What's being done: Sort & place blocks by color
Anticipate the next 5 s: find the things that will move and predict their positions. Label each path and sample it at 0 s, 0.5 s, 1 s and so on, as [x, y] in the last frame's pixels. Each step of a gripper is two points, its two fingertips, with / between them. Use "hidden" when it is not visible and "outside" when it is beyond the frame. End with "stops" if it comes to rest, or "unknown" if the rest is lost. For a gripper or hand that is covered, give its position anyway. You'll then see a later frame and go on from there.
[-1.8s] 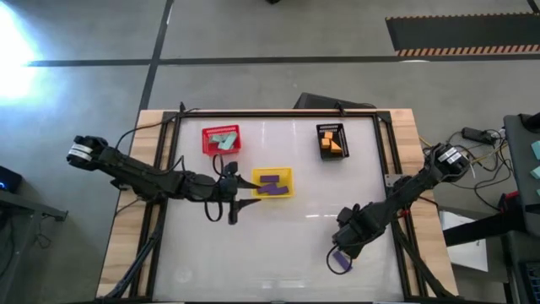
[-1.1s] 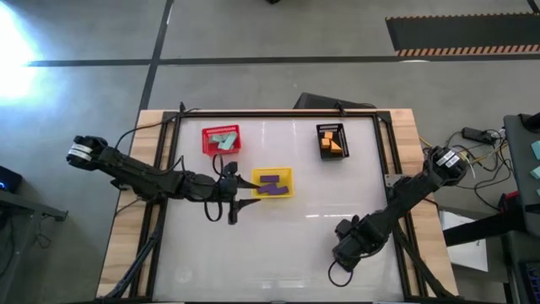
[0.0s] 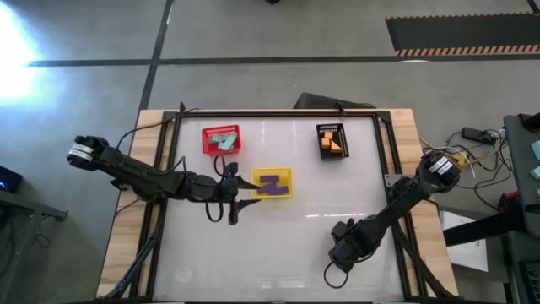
robot's right gripper: [353, 255]/[357, 250] [338, 240]/[342, 235] [308, 213]/[311, 207] [317, 158]/[322, 153] [336, 129]/[341, 127] [337, 132]/[342, 130] [335, 132]/[343, 128] [330, 138]/[337, 133] [313, 174]/[318, 167] [328, 219]/[332, 212] [341, 248]/[349, 239]

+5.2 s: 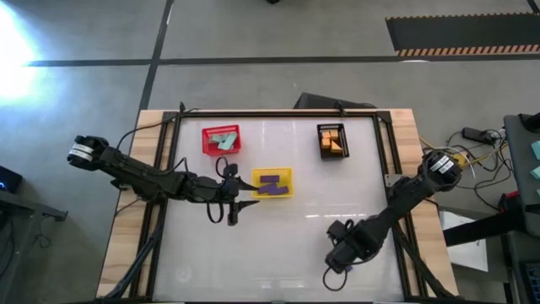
purple rectangular block: [343, 261] hidden hidden hidden [294, 241] [284, 233] [281, 223] [290, 215] [293, 210] [292, 208] [284, 208]
robot's left gripper: [259, 190]/[259, 200] [259, 190]/[259, 200] [260, 188]/[260, 199] [260, 188]/[260, 199] [261, 188]/[261, 198] [262, 187]/[262, 198] [265, 195]/[266, 205] [272, 200]/[271, 211] [274, 204]/[274, 214] [275, 199]/[274, 216] [275, 198]/[274, 216]
robot's right gripper: [342, 256]/[350, 248] [339, 261]/[348, 252] [335, 262]/[343, 253] [338, 258]/[341, 255] [312, 250]/[313, 246] [276, 238]/[275, 232] [280, 229]/[279, 222] [294, 215]/[293, 209] [294, 212]/[293, 205] [293, 210]/[292, 203] [283, 210]/[282, 204]

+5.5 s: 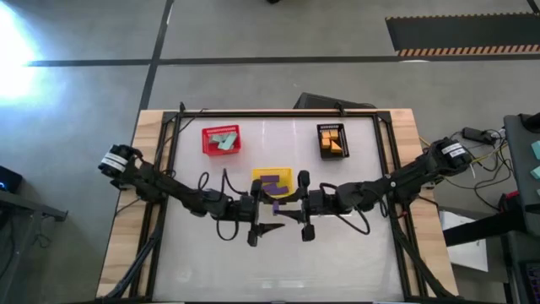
purple rectangular block: [276, 208] [276, 206] [277, 202] [272, 187] [268, 173] [272, 175] [275, 178] [276, 178] [277, 178] [278, 180] [279, 183]
robot's left gripper: [286, 205]/[285, 224] [284, 208]/[284, 215] [282, 201]/[283, 206] [258, 183]/[260, 188] [254, 171]/[256, 176] [271, 179]/[272, 184] [270, 178]/[271, 183] [273, 177]/[274, 182] [272, 178]/[273, 183] [273, 177]/[274, 183] [276, 179]/[277, 186]
robot's right gripper: [275, 209]/[275, 203] [275, 209]/[275, 203] [278, 207]/[279, 192] [298, 200]/[299, 185] stops

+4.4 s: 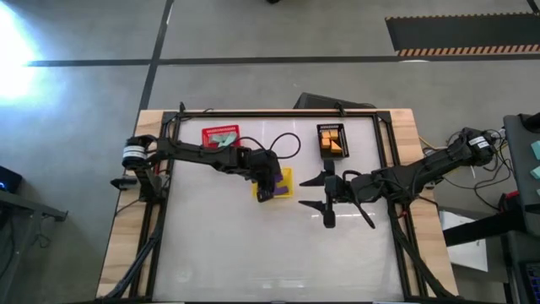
robot's left gripper: [273, 177]/[274, 183] [274, 177]/[275, 184] [278, 194]/[278, 201] [263, 203]/[262, 210] [252, 193]/[252, 201] [249, 192]/[249, 199] [249, 192]/[249, 199] [249, 192]/[249, 199] [242, 181]/[242, 188] [230, 177]/[231, 184] [221, 173]/[222, 180]
robot's right gripper: [300, 200]/[300, 186] [299, 200]/[300, 186] [301, 201]/[301, 187] [303, 174]/[310, 162] [310, 163]/[318, 152] [308, 161]/[312, 156] [308, 158]/[308, 158] [305, 158]/[305, 158] [314, 157]/[314, 157] [327, 156]/[327, 156] [334, 155]/[334, 155]

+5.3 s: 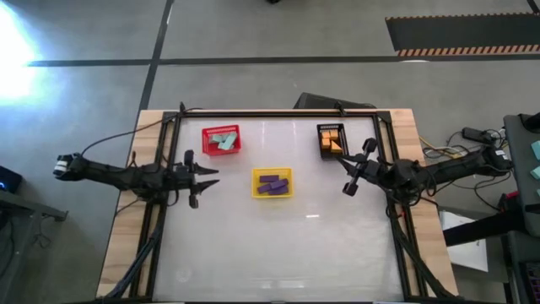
robot's right gripper: [335, 155]/[335, 155] [337, 155]/[337, 155] [342, 155]/[342, 155] [347, 155]/[347, 155] [350, 159]/[350, 159] [347, 163]/[347, 163] stops

